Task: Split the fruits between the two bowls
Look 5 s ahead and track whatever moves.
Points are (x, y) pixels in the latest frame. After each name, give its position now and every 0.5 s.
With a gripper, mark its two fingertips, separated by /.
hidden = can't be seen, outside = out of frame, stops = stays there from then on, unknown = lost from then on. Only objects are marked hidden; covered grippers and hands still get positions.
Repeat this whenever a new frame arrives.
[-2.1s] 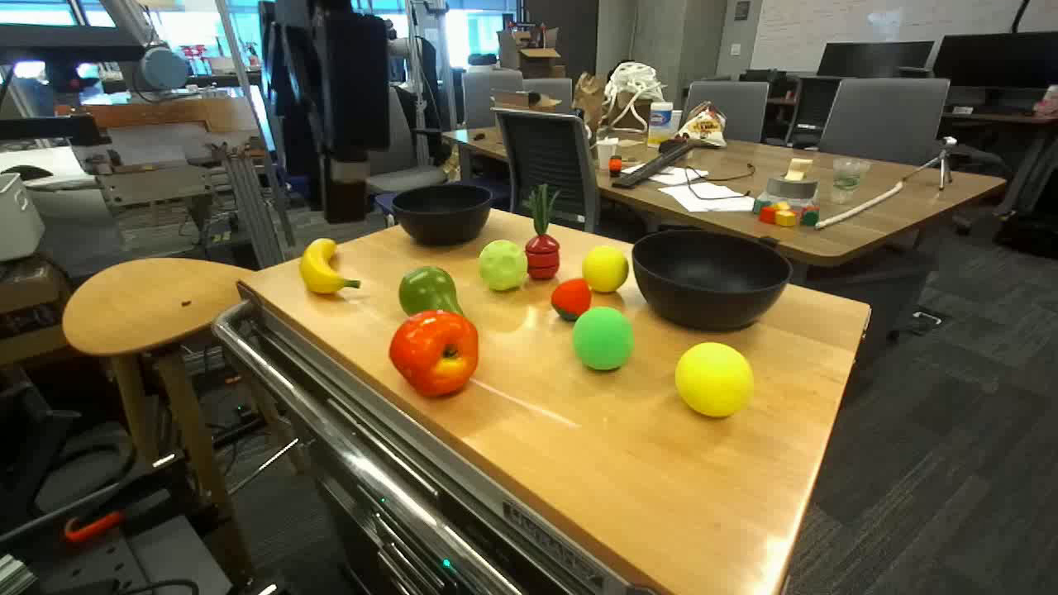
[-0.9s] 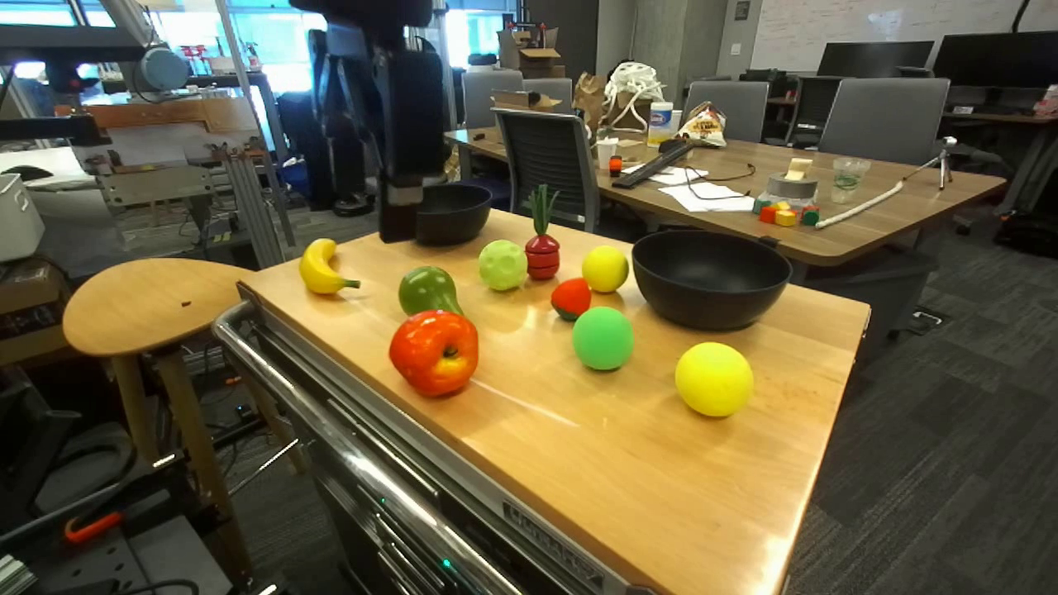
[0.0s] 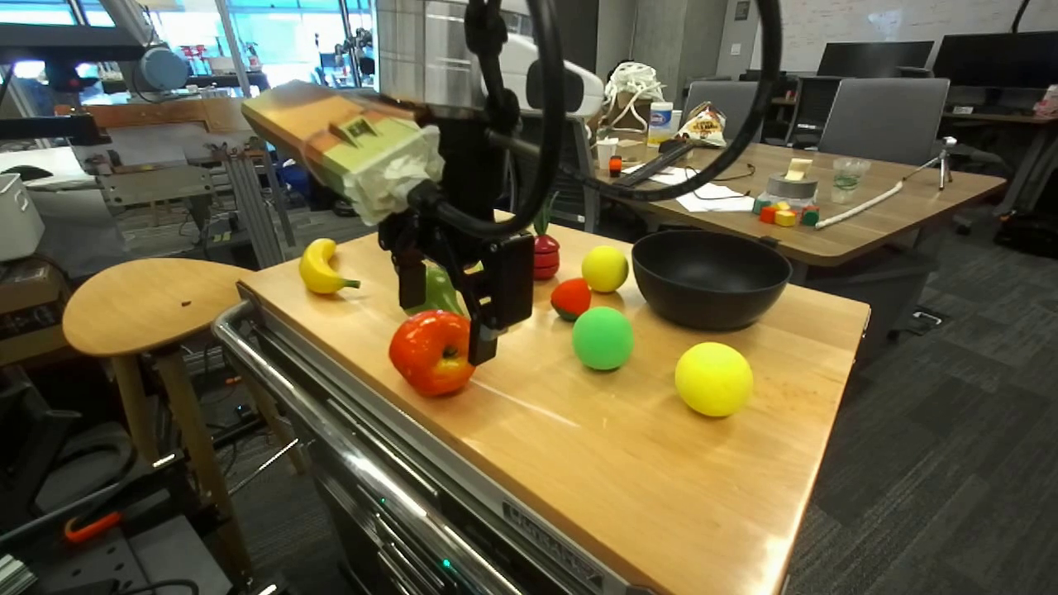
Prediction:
red bell pepper: (435, 352) (433, 351) (430, 351) (437, 327) (492, 218) (642, 128) (771, 158) (756, 173) (743, 209) (722, 247) (700, 273)
gripper: (481, 359)/(416, 310) (457, 338)/(393, 291) (470, 345)/(416, 307) (464, 347)/(428, 316) (526, 226)/(479, 213) (718, 64)/(655, 55) (834, 165)/(769, 140) (791, 159)/(736, 140) (788, 204)/(733, 183) (766, 236)/(698, 203) (764, 176)/(657, 167)

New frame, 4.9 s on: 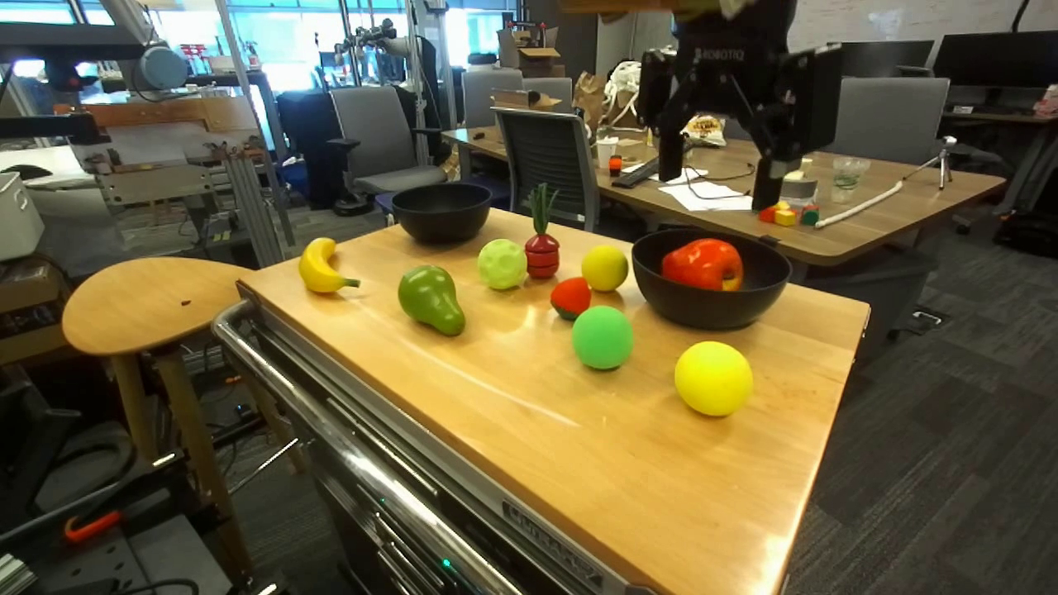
red radish with green leaves: (542, 243) (542, 243) (542, 243) (542, 243) (542, 243) (542, 243) (542, 243) (542, 243) (533, 227) (510, 205) (479, 201)
gripper: (763, 207)/(674, 183) (714, 98)/(591, 119) (691, 201)/(579, 208) (608, 223)/(543, 222) (615, 219)/(550, 214) (600, 207)/(538, 195) (571, 226)/(515, 213) (552, 226)/(518, 218) (539, 218)/(536, 217) (496, 166)/(494, 166) (458, 151)/(456, 150)

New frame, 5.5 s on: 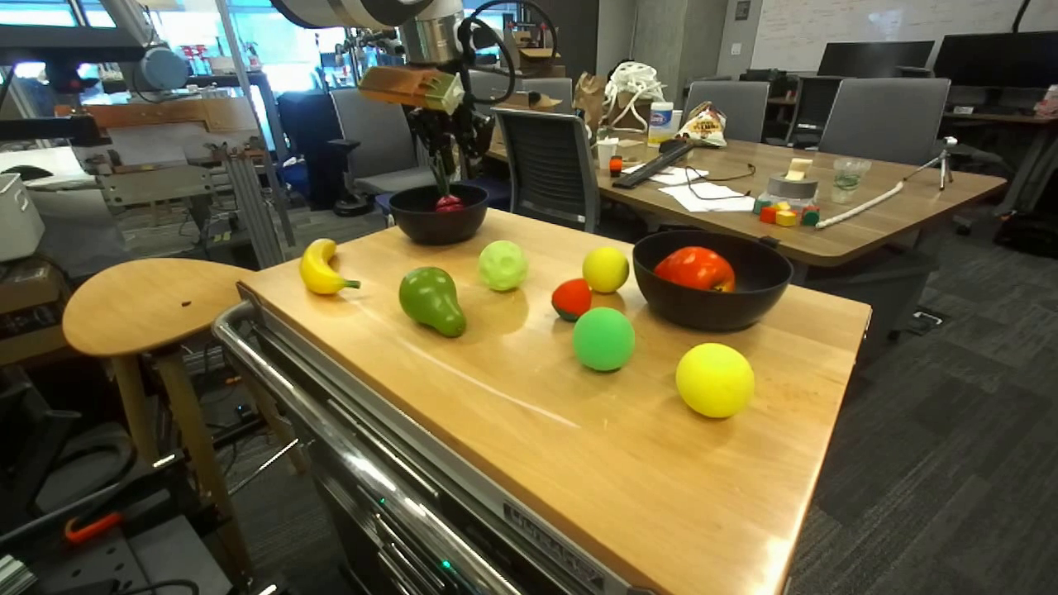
gripper: (473, 177)/(453, 174) (445, 120)/(387, 113) (431, 102)/(363, 94) (388, 97)/(320, 90) (302, 137)/(232, 128) (307, 133)/(237, 125) (317, 133)/(248, 128) (344, 128)/(285, 139) (325, 152)/(262, 160) (330, 222)/(266, 228) (340, 247)/(284, 264)

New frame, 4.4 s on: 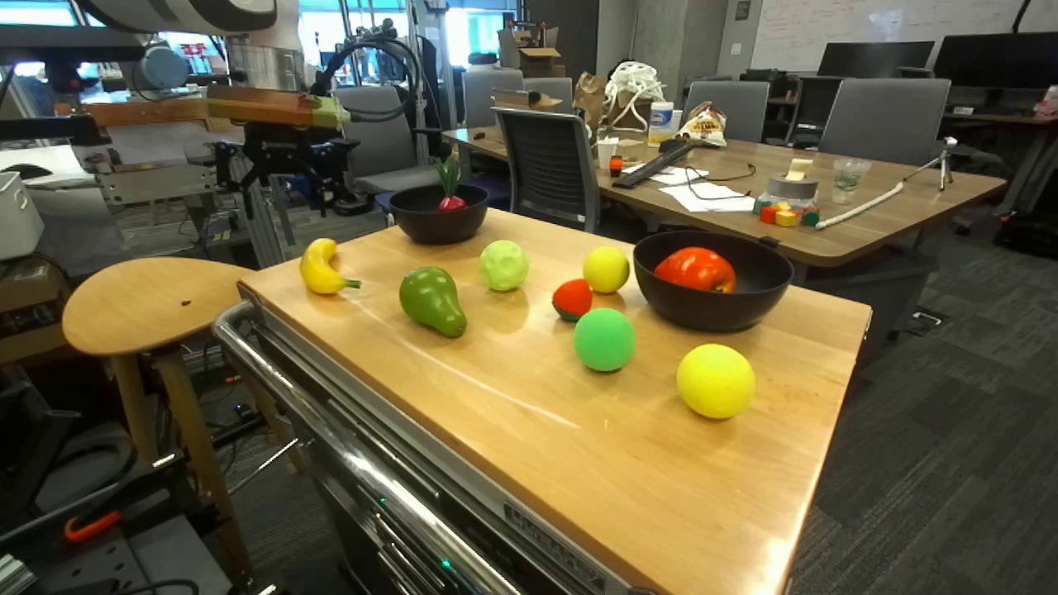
yellow banana: (322, 269) (322, 269) (322, 267) (329, 231) (338, 144) (372, 156) (405, 167) (432, 179) (434, 190) stops
gripper: (321, 214)/(255, 217) (341, 242)/(281, 260) (330, 261)/(302, 270) (336, 223)/(312, 231) (349, 118)/(328, 126) (430, 105)/(412, 116) (449, 146)/(433, 153) (441, 168)/(423, 173) (389, 163)/(348, 165) (339, 193)/(294, 186) (308, 235)/(265, 230)

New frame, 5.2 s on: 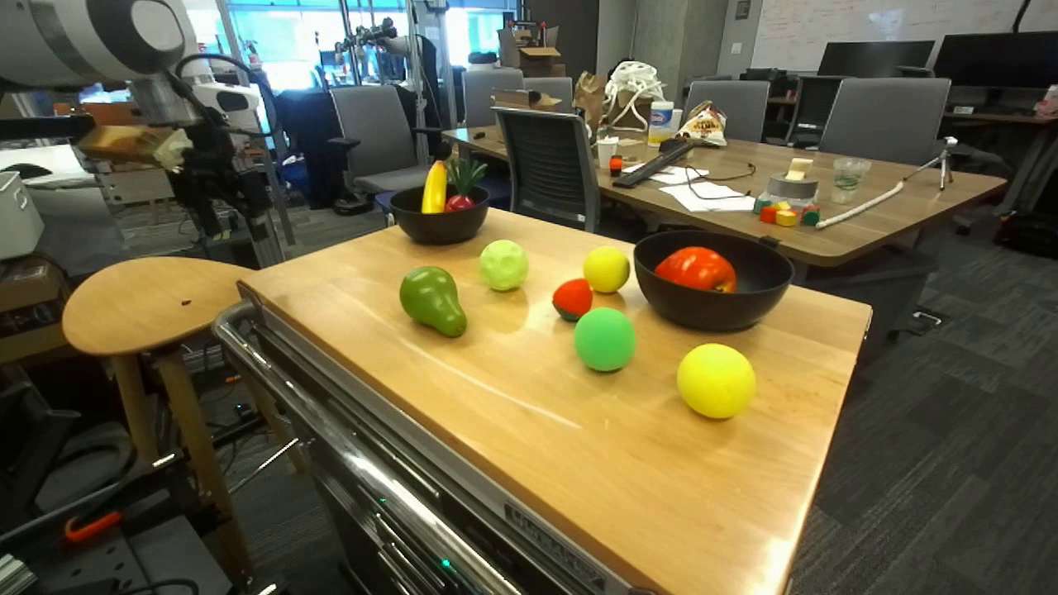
gripper: (263, 238)/(220, 233) (238, 131)/(189, 134) (241, 135)/(185, 144) (318, 76)/(241, 87) (399, 41)/(325, 47) (424, 64)/(352, 68) (514, 154)/(447, 149) (518, 167)/(453, 158) (543, 238)/(487, 221) (532, 279)/(485, 260) (532, 278)/(505, 267)

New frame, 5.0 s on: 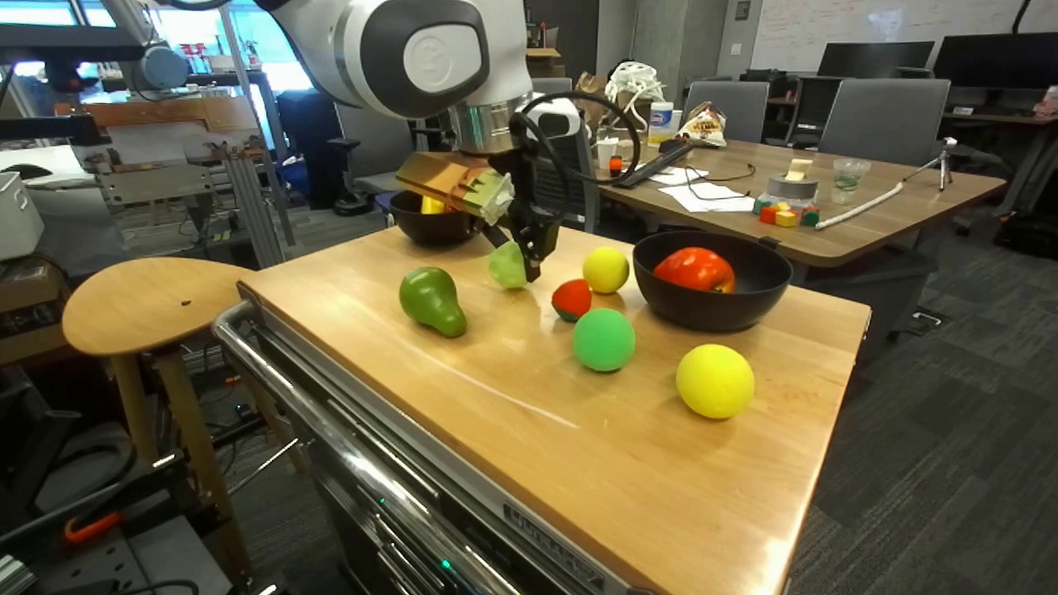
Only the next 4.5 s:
pale green round fruit: (512, 264) (579, 145) (703, 177) (737, 217) (736, 257) (736, 278) stops
small yellow lemon: (605, 269) (605, 269) (605, 269) (605, 269) (605, 269) (605, 269) (605, 269) (605, 269) (606, 269) (612, 236)
gripper: (532, 278)/(505, 267) (597, 172)/(590, 169) (750, 173)/(750, 173) (748, 277)/(745, 273) (747, 269)/(724, 244) (670, 160)/(626, 135) (600, 215)/(564, 188) (600, 263)/(568, 233) (616, 288)/(587, 260) (615, 273)/(597, 256)

